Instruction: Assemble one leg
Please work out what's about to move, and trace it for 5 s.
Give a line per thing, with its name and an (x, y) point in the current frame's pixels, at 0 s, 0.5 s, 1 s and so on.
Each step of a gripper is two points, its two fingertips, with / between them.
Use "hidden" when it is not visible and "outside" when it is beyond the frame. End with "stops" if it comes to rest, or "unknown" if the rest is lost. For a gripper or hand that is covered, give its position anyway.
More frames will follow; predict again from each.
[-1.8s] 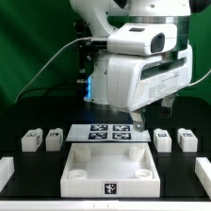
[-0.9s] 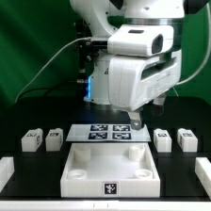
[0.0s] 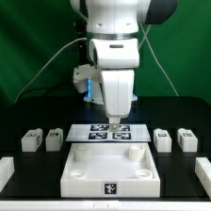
white square tabletop: (110, 169) (110, 169) (110, 168) (110, 167) (110, 167) (129, 172) (140, 175) (151, 178) (160, 180) stops
gripper: (113, 129)/(109, 116) (104, 153)/(102, 137) (110, 155)/(109, 142) (109, 149)/(109, 147) (109, 149)/(109, 147) (123, 150)/(122, 149) (149, 155)/(148, 153) (154, 162)/(153, 160) (154, 167)/(152, 157) (155, 171)/(151, 153) (154, 171)/(150, 152)

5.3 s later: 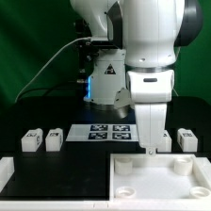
gripper: (151, 155)/(150, 138) (162, 137)/(184, 126) (170, 132)/(200, 126) (190, 131)/outside (186, 128)/outside (183, 133)/outside (180, 134)/(208, 130) (180, 132)/(209, 129) (178, 137)/(206, 133) (178, 140)/(205, 136) (185, 139)/(198, 137)

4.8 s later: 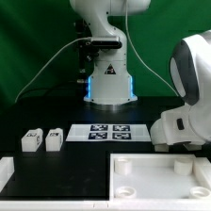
white table leg: (190, 139) (190, 139) (190, 127) (192, 107) (197, 111) (207, 118) (199, 136) (202, 153) (204, 164) (202, 164) (202, 164)
gripper: (185, 139)/(197, 137) (185, 139)/(198, 137) (185, 124)/(198, 122) (186, 102)/(201, 99) (184, 104)/(200, 101) (201, 108)/outside (185, 127)/(203, 124) (195, 157)/outside (194, 157)/outside (191, 157)/(209, 153) (193, 156)/(209, 152)

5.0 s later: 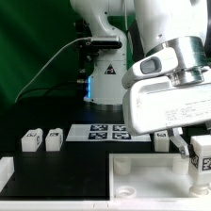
white table leg: (202, 164) (201, 170) (202, 172) (202, 172) (202, 172) (202, 172) (202, 172) (202, 172) (202, 172) (199, 171) (199, 171)
gripper: (193, 156)/(209, 152) (192, 162)/(209, 158) (195, 167)/outside (185, 168)/outside (183, 169)/outside (187, 163)/outside (191, 162)/outside (188, 171)/outside (184, 174)/outside (194, 170)/outside (186, 166)/(206, 166)

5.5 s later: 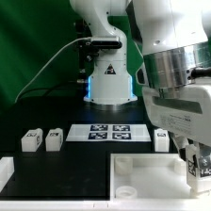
white table leg: (199, 171) (201, 171) (202, 170) (203, 170) (206, 170) (202, 172) stops
gripper: (190, 160)/(201, 166) (194, 159)/(205, 165) (191, 150)/outside (187, 159)/outside (200, 158)/outside (192, 159)/(209, 163) (192, 157)/(200, 163) (193, 151)/outside (186, 157)/outside (189, 164)/outside (194, 162)/outside

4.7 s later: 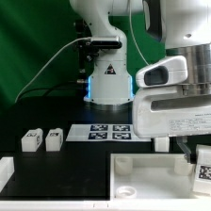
white table leg: (205, 172) (201, 173) (199, 173) (199, 173) (202, 173) (204, 173) (206, 173) (204, 174) stops
gripper: (195, 162)/outside (192, 162)/outside (193, 160)/(200, 166) (191, 156)/outside (185, 160)/outside (196, 168)/outside (196, 166)/outside (189, 167)/(203, 172) (191, 164)/(200, 171) (178, 166)/outside (186, 164)/outside

